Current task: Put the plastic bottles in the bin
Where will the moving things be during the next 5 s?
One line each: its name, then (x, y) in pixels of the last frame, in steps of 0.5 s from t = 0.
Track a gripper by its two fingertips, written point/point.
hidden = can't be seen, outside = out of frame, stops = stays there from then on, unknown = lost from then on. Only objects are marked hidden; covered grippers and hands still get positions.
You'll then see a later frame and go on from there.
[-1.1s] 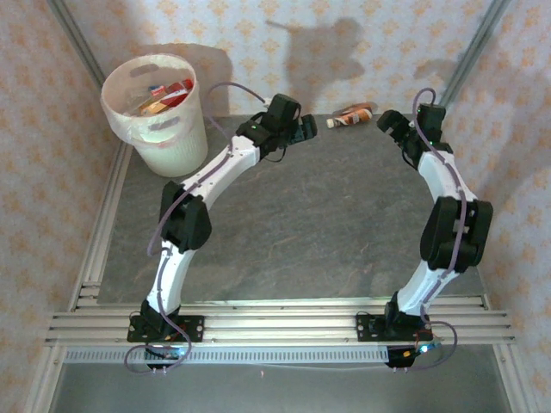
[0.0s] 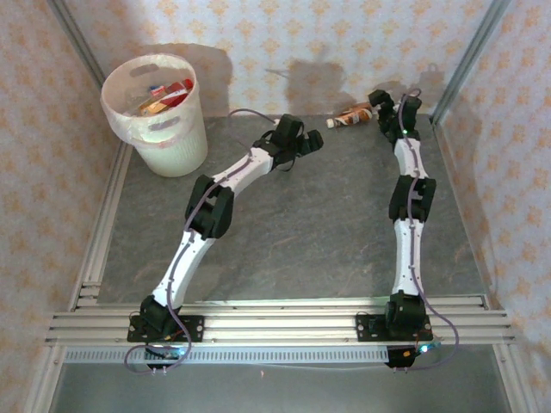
orange-labelled plastic bottle: (351, 117) (329, 118) (324, 118) (323, 119) (317, 119) (296, 121) (273, 123) (267, 125) (262, 127) (257, 129) (250, 134)
white lined waste bin: (157, 115) (157, 115) (157, 115) (157, 115) (157, 115) (152, 116) (141, 116) (138, 116) stops
robot's left gripper: (293, 150)/(316, 140) (286, 125)/(305, 112) (272, 131)/(292, 119) (273, 129)/(293, 119) (274, 127)/(293, 117) (262, 128)/(282, 119) (247, 131)/(266, 116) (245, 136)/(262, 118) (246, 136)/(261, 116) (247, 133)/(262, 113) (242, 141)/(259, 123)
robot's right gripper: (369, 95)/(376, 114) (336, 101)/(346, 116) (330, 104)/(343, 119) (335, 95)/(349, 109) (324, 93)/(337, 105) (297, 109)/(310, 118) (271, 118)/(285, 124) (274, 115)/(289, 122) (291, 110)/(296, 115) (278, 129)/(278, 129) (263, 142)/(263, 142)

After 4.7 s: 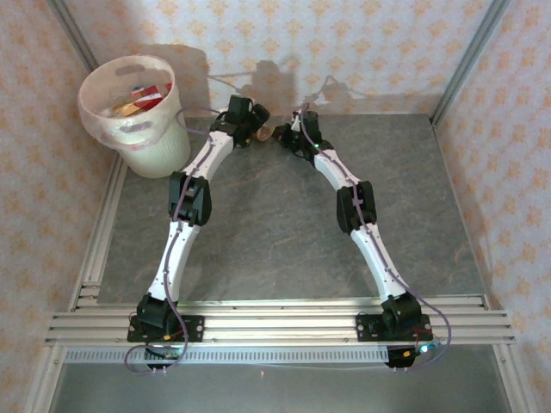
orange-labelled plastic bottle: (256, 130) (248, 136) hidden (229, 127) (170, 101) (112, 75) hidden hidden hidden hidden (128, 83)
robot's left gripper: (246, 134)/(262, 115) (240, 145)/(256, 131) (240, 148)/(252, 140) (242, 132)/(257, 127) (151, 87)/(168, 76) (125, 100)/(133, 84) (126, 97)/(131, 67) (145, 77)/(153, 43) (191, 102)/(214, 87) (145, 186)/(177, 175) (158, 196)/(187, 189)
robot's right gripper: (271, 134)/(271, 134) (260, 143)/(260, 143) (283, 158)/(302, 161) (328, 163)/(356, 171) (334, 163)/(362, 172) (334, 153)/(363, 162) (331, 154)/(359, 165) (339, 158)/(368, 170) (374, 167)/(403, 184) (402, 185)/(432, 202) (383, 195)/(412, 206)

